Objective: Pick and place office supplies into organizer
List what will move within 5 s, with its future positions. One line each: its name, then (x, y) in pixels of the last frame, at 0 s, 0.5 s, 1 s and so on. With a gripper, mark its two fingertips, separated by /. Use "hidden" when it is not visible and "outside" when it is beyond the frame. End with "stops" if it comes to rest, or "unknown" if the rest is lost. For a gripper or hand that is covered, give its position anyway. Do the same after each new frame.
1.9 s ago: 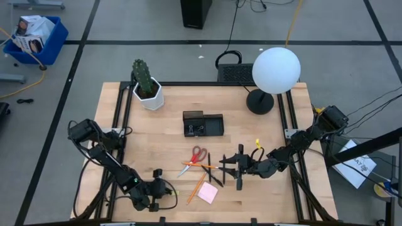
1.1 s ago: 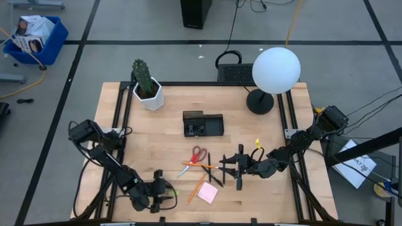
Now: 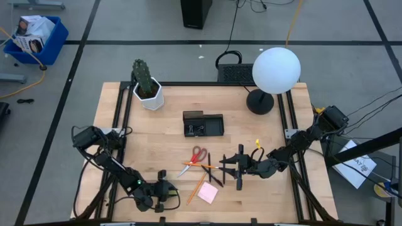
yellow-green binder clip: (174, 193) (173, 193) (177, 185) (181, 177) (185, 161) (189, 143) (191, 128) (191, 127) (191, 129) stops
robot's left gripper: (173, 190)/(173, 194) (174, 190)/(174, 195) (176, 185)/(176, 189) (183, 174)/(183, 178) (188, 162)/(188, 167) (191, 140)/(192, 145) (191, 124)/(193, 128) (191, 124)/(193, 128) (191, 124)/(193, 129) (191, 127)/(194, 135) (188, 150)/(189, 158)

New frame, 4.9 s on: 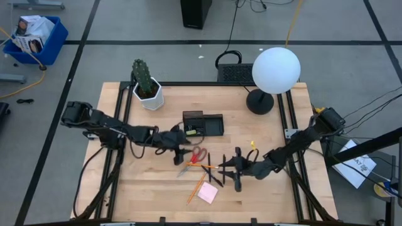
orange pencil: (200, 165) (200, 165) (200, 165) (200, 165) (200, 165) (200, 165) (200, 165) (199, 164) (192, 166) (190, 168) (189, 169)
robot's left gripper: (191, 144)/(192, 151) (184, 167)/(184, 174) (184, 169)/(184, 176) (184, 169)/(184, 176) (184, 169)/(184, 176) (184, 169)/(184, 176) (184, 169)/(184, 176) (184, 169)/(184, 176) (183, 164)/(183, 172) stops
robot's right gripper: (218, 172)/(218, 166) (216, 170)/(217, 165) (218, 169)/(219, 164) (215, 170)/(216, 165) (216, 170)/(216, 166) (216, 169)/(216, 167) (216, 167)/(216, 166) (214, 166)/(214, 166) (209, 167)/(209, 167) (206, 169)/(206, 169) (204, 170)/(204, 170)

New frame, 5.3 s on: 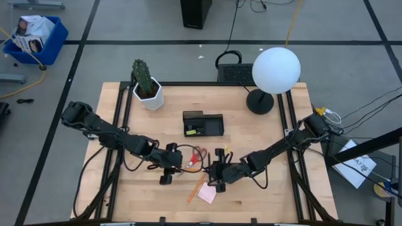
orange pencil: (188, 169) (187, 171) (187, 174) (186, 173) (185, 169) (186, 167) (186, 167) (186, 163) (187, 156) (194, 138) (200, 120)
robot's left gripper: (181, 167)/(180, 171) (181, 168)/(180, 170) (182, 171)/(181, 172) (185, 177)/(185, 178) (188, 168)/(187, 168) (187, 168)/(187, 169) (187, 168)/(187, 169) (187, 168)/(187, 169) (186, 154)/(186, 162) (180, 152)/(181, 162) (180, 152)/(181, 162)
robot's right gripper: (203, 170)/(203, 170) (203, 173)/(203, 172) (202, 175)/(202, 168) (211, 176)/(211, 170) (204, 167)/(204, 161) (197, 165)/(197, 158) (197, 164)/(197, 159) (197, 164)/(197, 163) (198, 157)/(198, 157) (201, 134)/(202, 133) (196, 115)/(196, 115)

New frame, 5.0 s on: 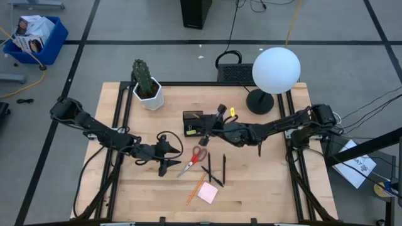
robot's right gripper: (196, 115)/(196, 115) (198, 110)/(199, 109) (196, 116)/(197, 114) (197, 149)/(198, 147) (213, 177)/(214, 174) (215, 186)/(215, 183) (214, 196)/(214, 192) (214, 191)/(215, 187) (216, 183)/(218, 179) (212, 188)/(214, 184) (215, 183)/(217, 178)

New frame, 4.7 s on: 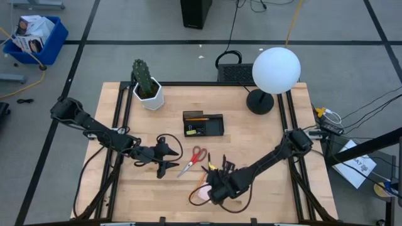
black pen: (212, 176) (212, 176) (212, 177) (211, 178) (211, 177) (206, 175) (201, 174) stops
robot's left gripper: (178, 155)/(179, 164) (178, 155)/(178, 165) (178, 155)/(178, 165) (178, 155)/(179, 165) (180, 157)/(180, 167) (182, 158)/(182, 165) (187, 167)/(186, 173) (190, 171)/(191, 178) (193, 173)/(193, 177) stops
robot's right gripper: (216, 184)/(217, 179) (217, 182)/(218, 178) (216, 183)/(218, 179) (217, 179)/(217, 179) (217, 176)/(217, 175) (214, 176)/(214, 175) (207, 174)/(207, 173) (206, 174)/(206, 173) (207, 175)/(207, 173) (206, 175)/(206, 174) (212, 180)/(212, 175)

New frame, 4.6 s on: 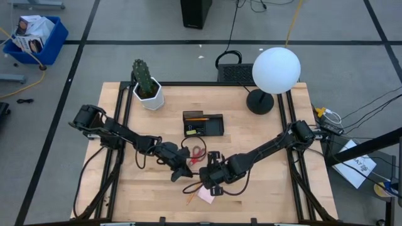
black pen: (199, 174) (198, 175) (198, 175) (192, 171) (179, 161) (179, 157) (179, 155) (180, 154) (180, 155) (183, 151) (192, 135)
robot's left gripper: (192, 175)/(192, 176) (191, 176)/(191, 177) (190, 179)/(190, 180) (184, 169)/(184, 170) (172, 162)/(172, 163) (172, 159)/(172, 161) (173, 157)/(173, 159) (173, 157)/(173, 159) (173, 158)/(173, 159) (174, 157)/(173, 163) (173, 157)/(173, 165)
robot's right gripper: (206, 175)/(206, 174) (214, 180)/(213, 175) (216, 178)/(216, 173) (210, 171)/(212, 166) (204, 168)/(206, 165) (200, 157)/(200, 154) (191, 161)/(191, 151) (188, 155)/(188, 147) (188, 153)/(188, 151) (189, 152)/(190, 150) (199, 133)/(200, 131)

